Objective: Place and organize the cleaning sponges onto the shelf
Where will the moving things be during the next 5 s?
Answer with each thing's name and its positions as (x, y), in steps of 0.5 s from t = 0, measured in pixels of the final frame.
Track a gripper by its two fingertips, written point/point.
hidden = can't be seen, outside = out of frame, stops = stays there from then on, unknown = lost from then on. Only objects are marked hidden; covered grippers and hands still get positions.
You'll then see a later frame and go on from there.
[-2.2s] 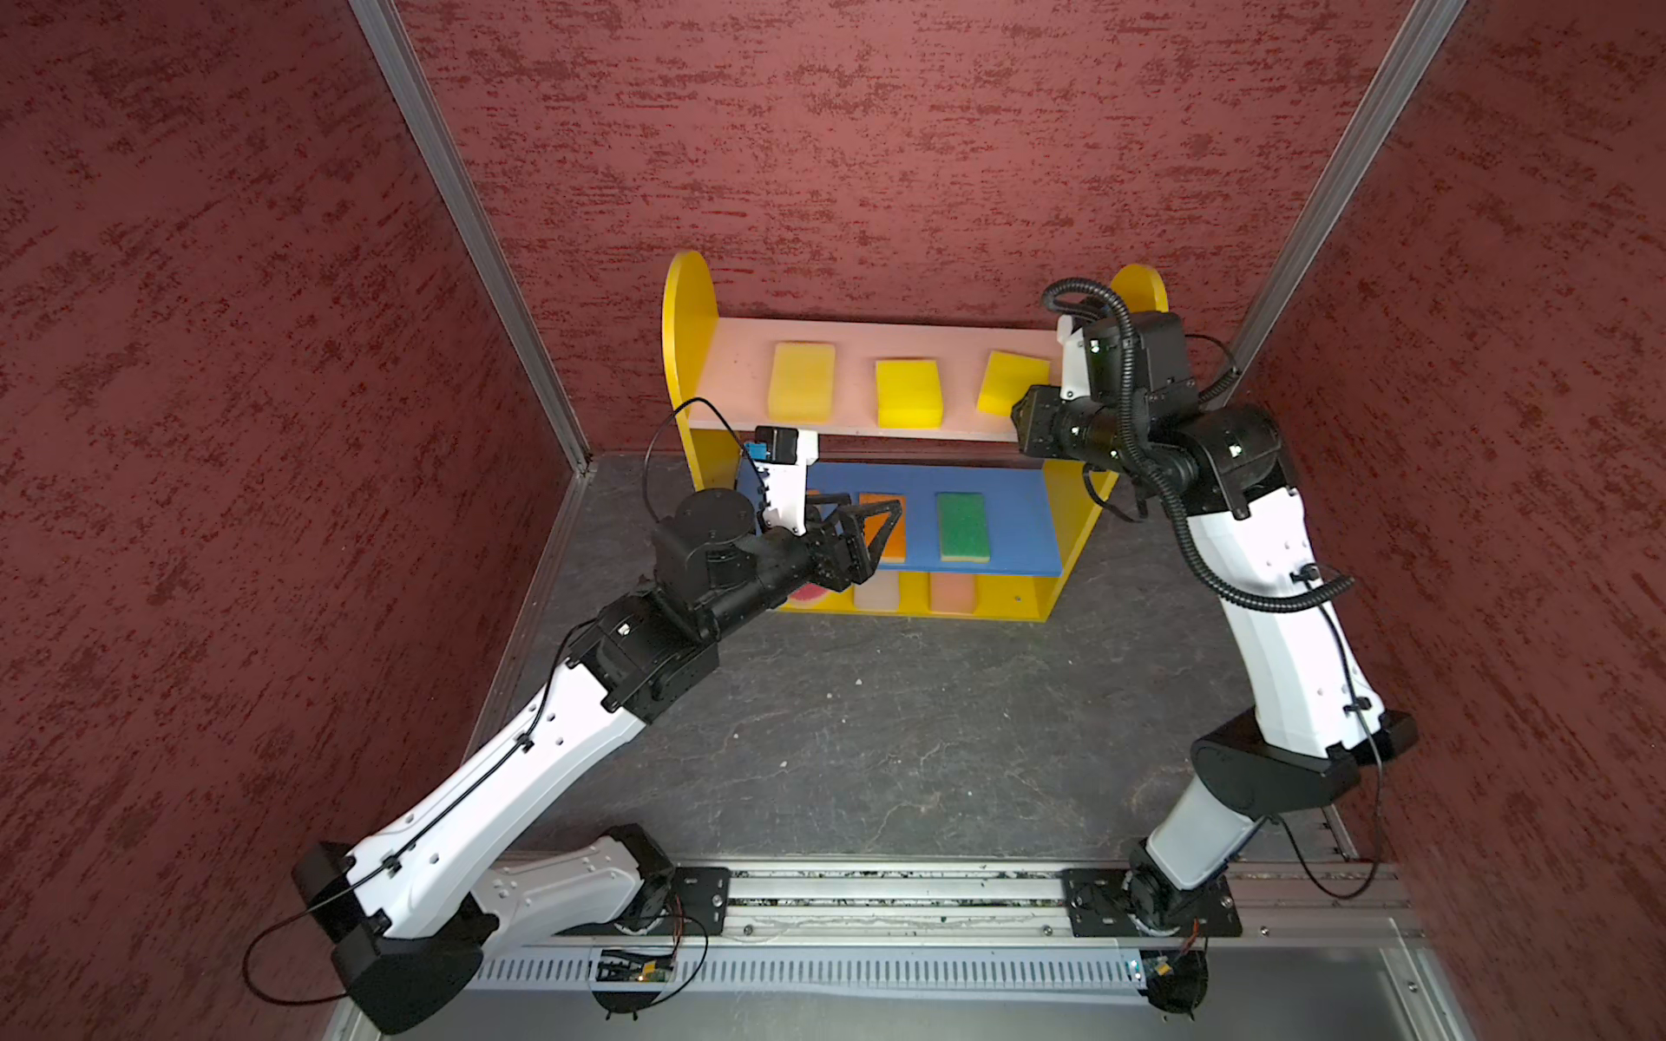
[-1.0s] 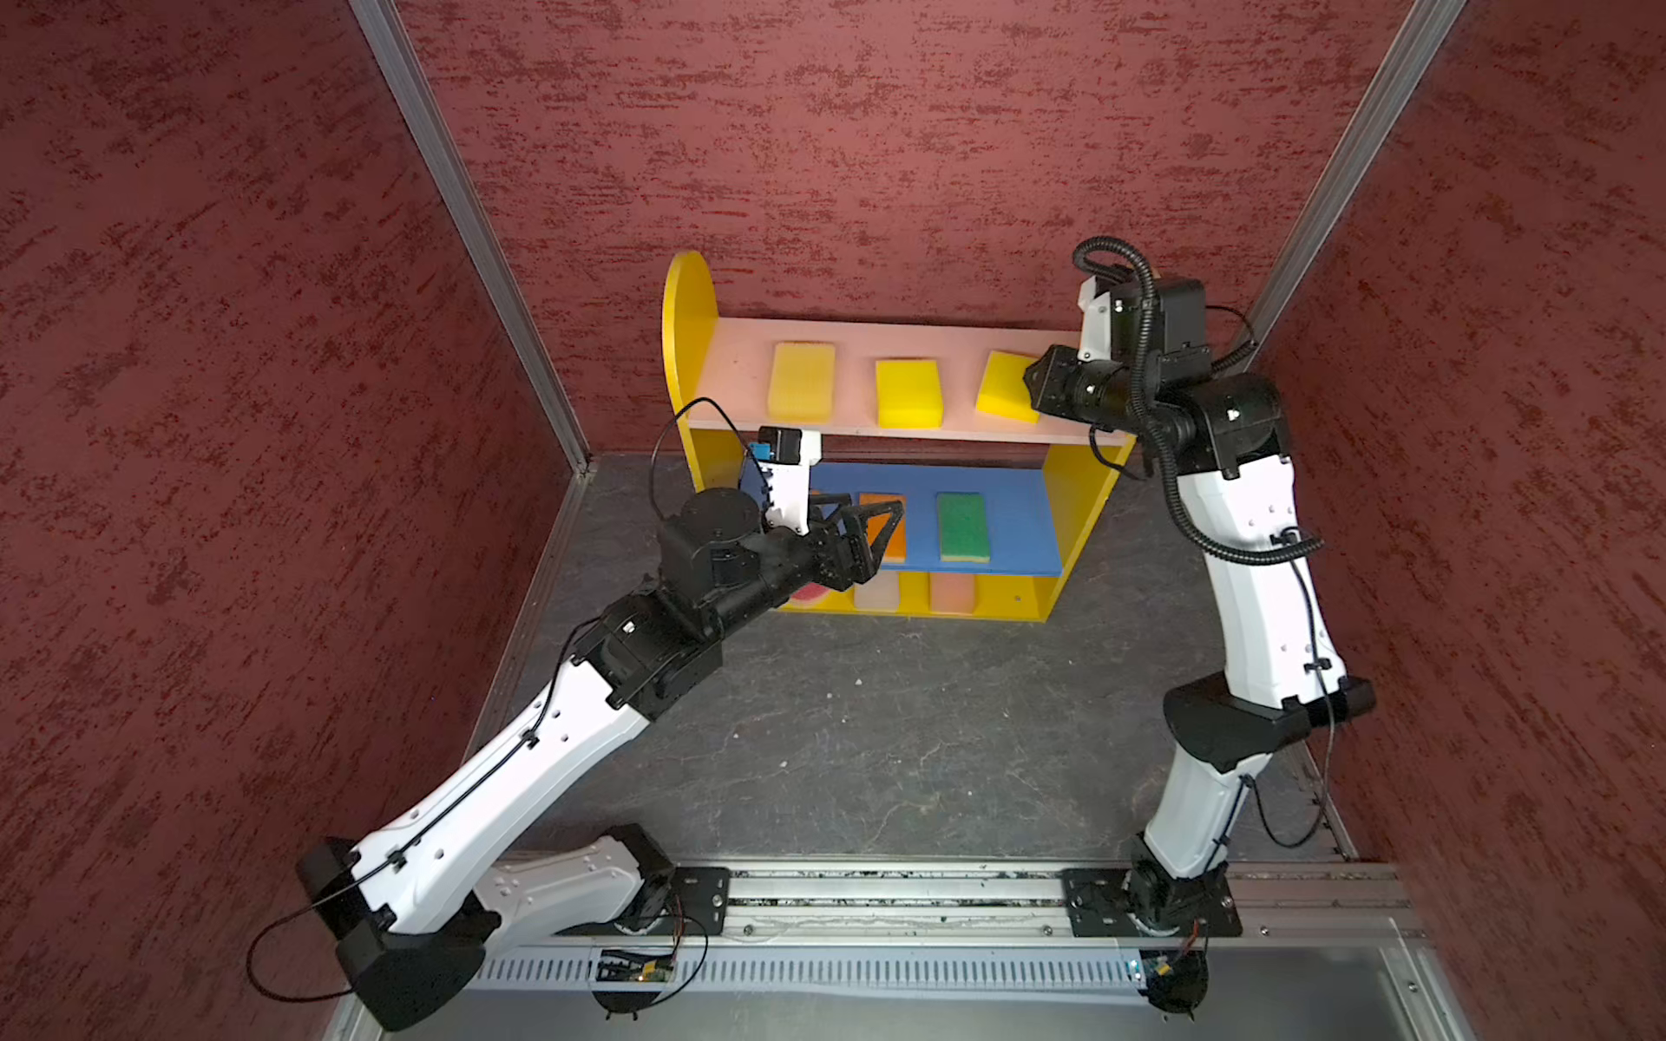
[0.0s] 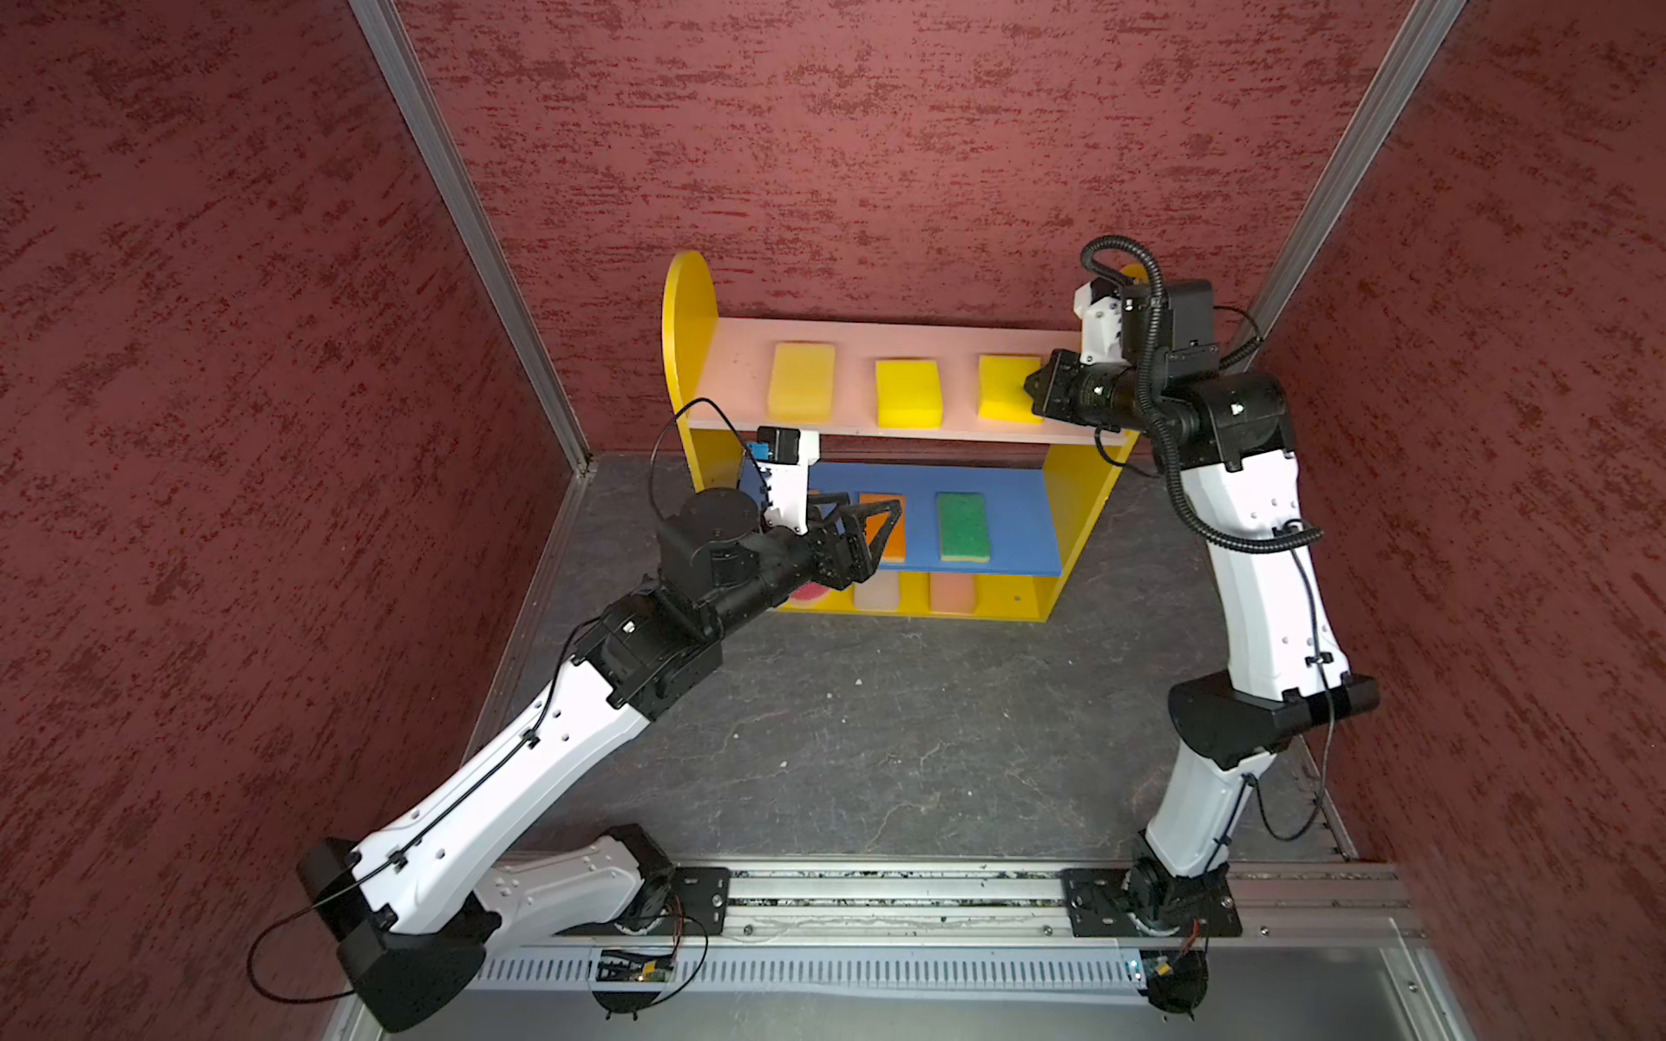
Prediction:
robot's left gripper: (850, 497)/(897, 506) (820, 485)/(867, 494) (815, 484)/(863, 493) (813, 484)/(861, 492) (813, 484)/(861, 492) (813, 484)/(861, 492) (812, 485)/(861, 492) (812, 485)/(860, 492) (810, 484)/(859, 492) (806, 485)/(855, 492) (751, 481)/(805, 488)
robot's right gripper: (1028, 382)/(1031, 383) (1018, 385)/(1021, 386) (1018, 385)/(1022, 386) (1020, 384)/(1024, 385) (1024, 392)/(1028, 393) (1022, 390)/(1033, 393) (1025, 390)/(1033, 393) (1028, 389)/(1035, 391) (1025, 388)/(1040, 391) (1024, 384)/(1045, 390) (1044, 377)/(1069, 385)

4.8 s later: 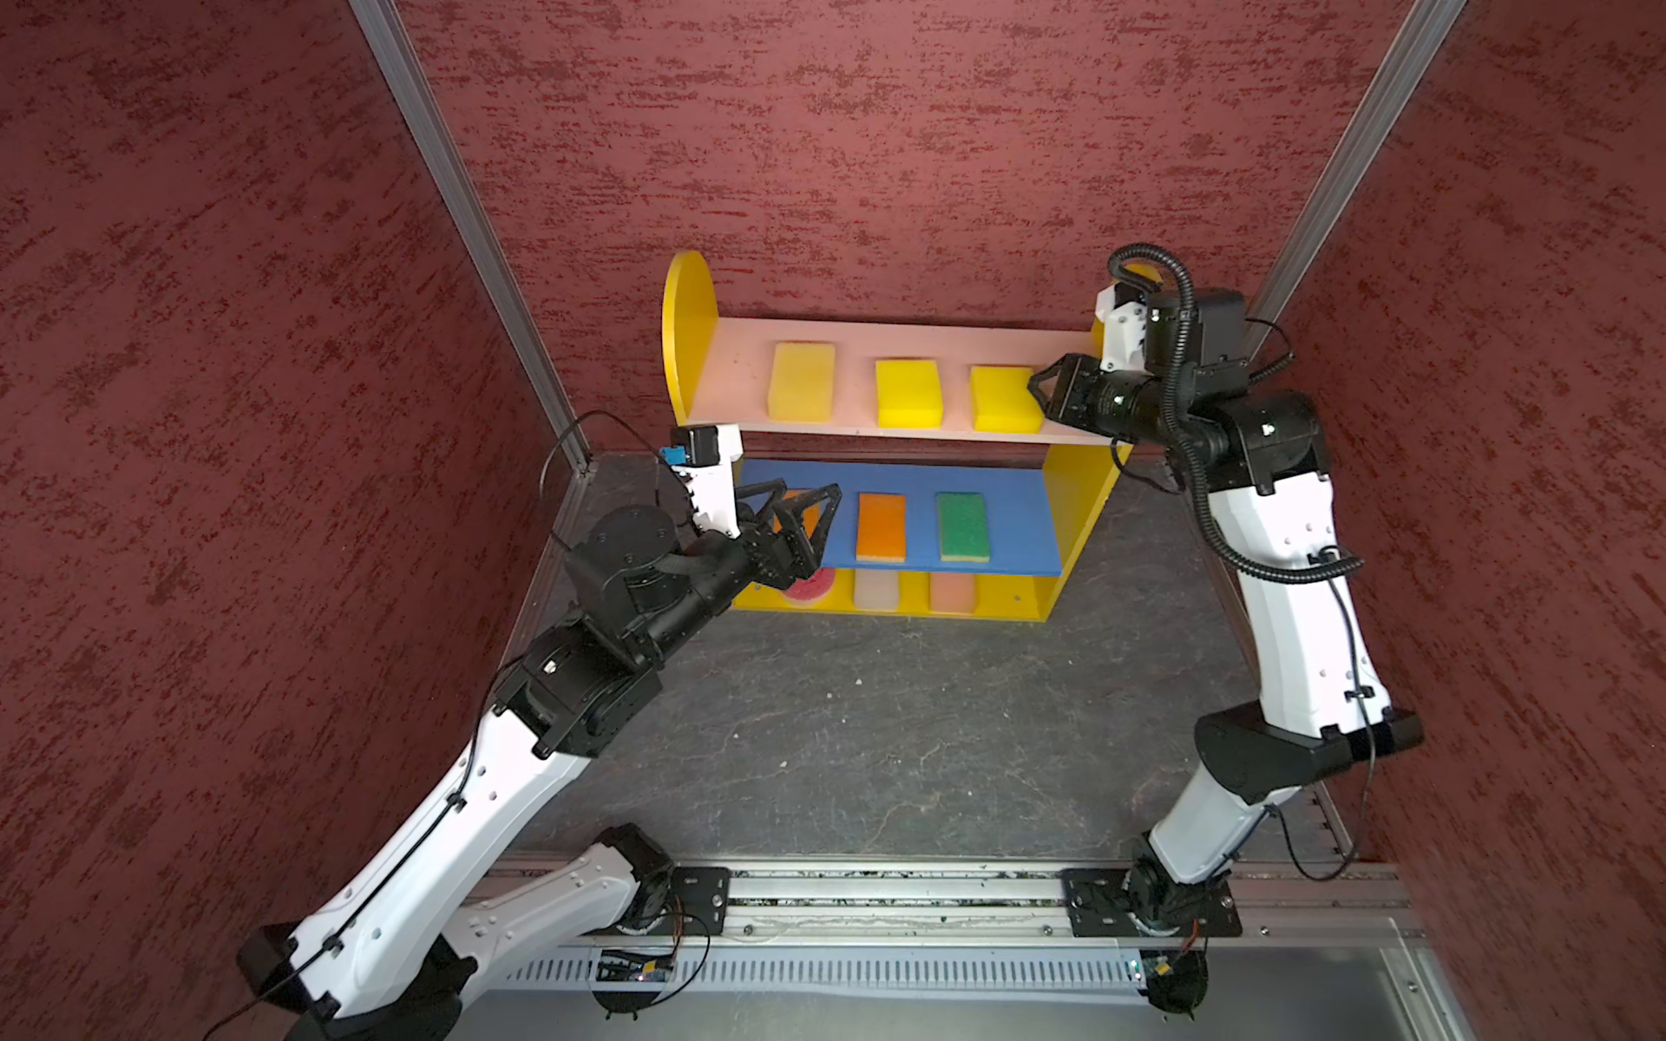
robot's left gripper: (786, 483)/(836, 490) (707, 482)/(765, 487) (705, 483)/(765, 487) (705, 486)/(766, 490) (703, 485)/(764, 489) (702, 485)/(763, 488) (704, 485)/(765, 488) (690, 492)/(764, 491) (653, 527)/(729, 517) (658, 580)/(733, 569) (657, 612)/(727, 607)
robot's right gripper: (1034, 381)/(1058, 388) (1038, 380)/(1063, 387) (1029, 388)/(1047, 393) (1031, 388)/(1040, 390) (1030, 386)/(1039, 389) (1027, 382)/(1044, 388) (1033, 376)/(1052, 383) (1055, 399)/(1077, 406) (1096, 483)/(1118, 487) (1074, 588)/(1141, 600) (1091, 625)/(1161, 639)

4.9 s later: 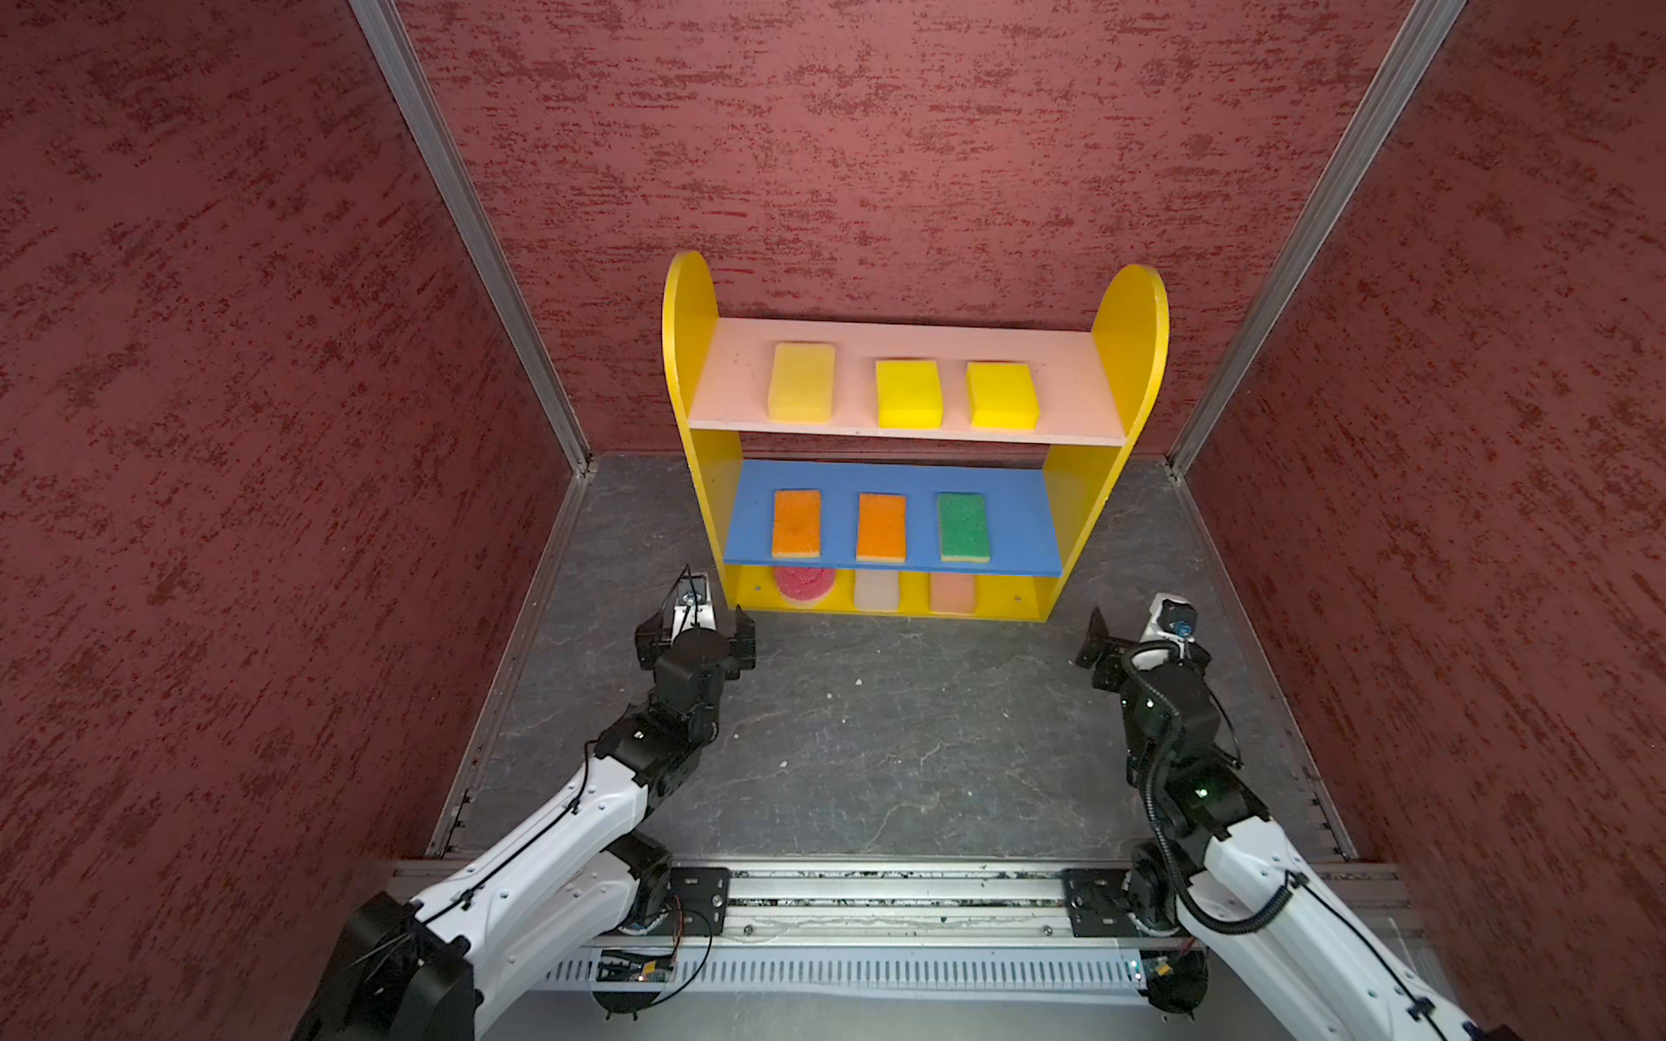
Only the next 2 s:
robot's left gripper: (666, 612)/(736, 609) (618, 621)/(685, 605) (623, 585)/(685, 572) (639, 582)/(700, 574) (646, 582)/(707, 575)
robot's right gripper: (1091, 613)/(1162, 626) (1106, 623)/(1175, 642) (1118, 589)/(1182, 610) (1105, 585)/(1167, 602) (1097, 575)/(1159, 588)

